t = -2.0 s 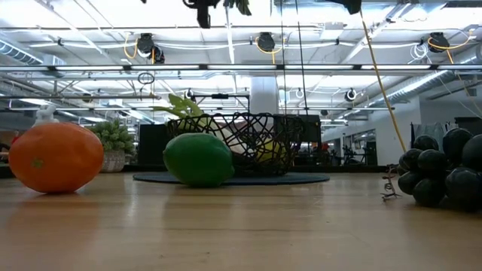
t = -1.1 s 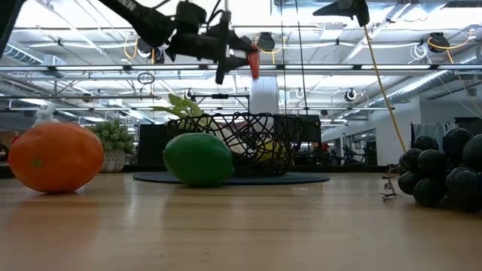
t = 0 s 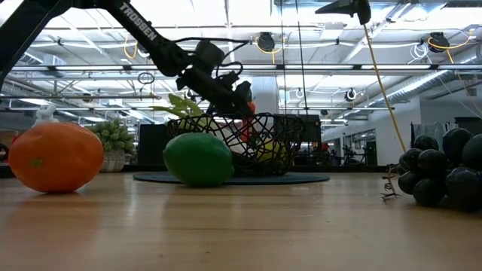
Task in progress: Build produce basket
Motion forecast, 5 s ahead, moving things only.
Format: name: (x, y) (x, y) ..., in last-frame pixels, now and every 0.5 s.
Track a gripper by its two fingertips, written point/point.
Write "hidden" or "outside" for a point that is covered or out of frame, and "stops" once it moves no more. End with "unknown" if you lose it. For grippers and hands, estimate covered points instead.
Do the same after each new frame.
toy carrot with green leaves: (247, 120) (256, 130) (265, 133) (273, 136) stops
robot's left gripper: (247, 115)/(254, 112) (242, 119)/(254, 114) (239, 67)/(249, 58) (220, 27)/(225, 16) (176, 8)/outside (108, 62)/(109, 56) (112, 68)/(111, 62) (144, 64)/(143, 57) (151, 62)/(151, 55) (157, 65)/(157, 58) (160, 67)/(160, 61)
robot's right gripper: outside/(315, 11) outside/(315, 11) outside/(311, 3) outside/(321, 9) outside/(334, 28) (346, 14)/(369, 45) (422, 58)/outside (480, 112)/outside outside outside (417, 130)/(439, 142)

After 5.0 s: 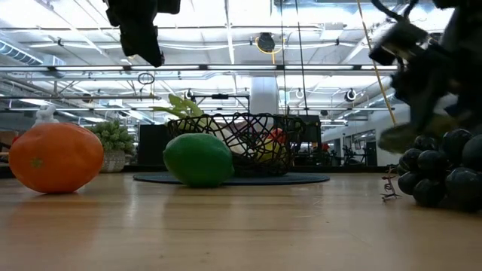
dark green cucumber: (418, 132) (329, 34) hidden hidden hidden hidden hidden hidden hidden hidden hidden
robot's left gripper: (160, 67)/(160, 61) (158, 66)/(158, 60) (151, 46)/(150, 36) (181, 3)/outside (186, 6)/outside (185, 6)/outside outside (189, 1)/outside outside outside outside
robot's right gripper: (417, 130)/(439, 142) (318, 35)/(329, 50) outside outside outside outside outside outside outside outside outside

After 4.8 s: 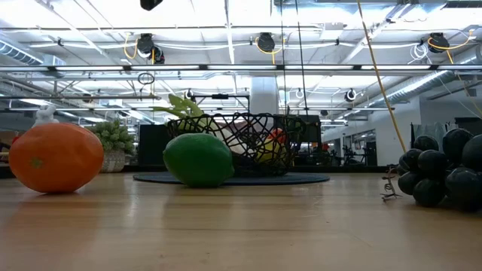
dark green cucumber: hidden hidden (249, 75) (259, 97) (261, 123) (262, 149) (263, 160) stops
robot's left gripper: outside outside outside outside (199, 10)/(201, 2) outside outside outside (96, 21)/outside (79, 86)/(84, 58) (40, 131)/(96, 129)
robot's right gripper: outside (259, 9)/(266, 22) (249, 76)/(256, 86) (264, 103)/(268, 111) (275, 109)/(280, 118) (272, 59)/(280, 75) outside/(295, 1) outside outside/(342, 5) outside/(360, 18) outside/(358, 18)

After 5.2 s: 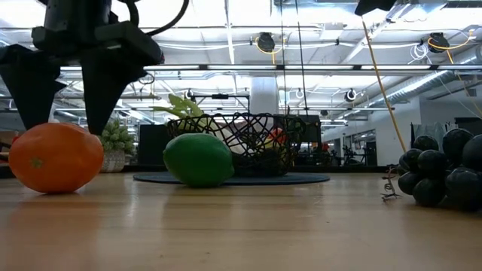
orange fruit: (56, 157) (112, 87) (168, 17) hidden hidden hidden hidden hidden hidden hidden hidden
robot's left gripper: (40, 139)/(100, 138) (39, 156)/(86, 158) (148, 48)/(188, 4) outside outside outside outside outside outside outside outside
robot's right gripper: outside/(359, 16) outside/(360, 16) outside/(350, 7) outside outside outside outside outside outside outside outside

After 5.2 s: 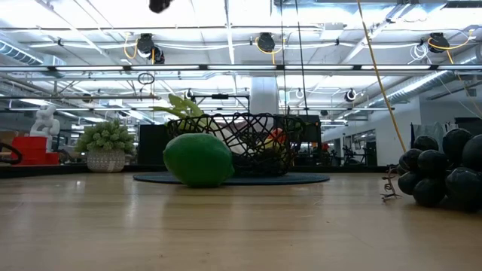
orange fruit: hidden (227, 14) (205, 56) (206, 73) (233, 90) (241, 112) (243, 132) (247, 139) stops
robot's left gripper: outside (221, 30)/outside (199, 66)/(212, 45) (190, 85)/(207, 68) (231, 92)/(247, 78) (232, 119)/(249, 114) (224, 106)/(241, 98) (204, 62)/(218, 47) (190, 14)/outside outside outside
robot's right gripper: outside outside/(327, 3) (314, 1)/(322, 18) (318, 10)/(327, 25) (330, 29)/(339, 39) (336, 33)/(345, 42) (333, 26)/(342, 37) (334, 6)/(344, 25) outside outside outside

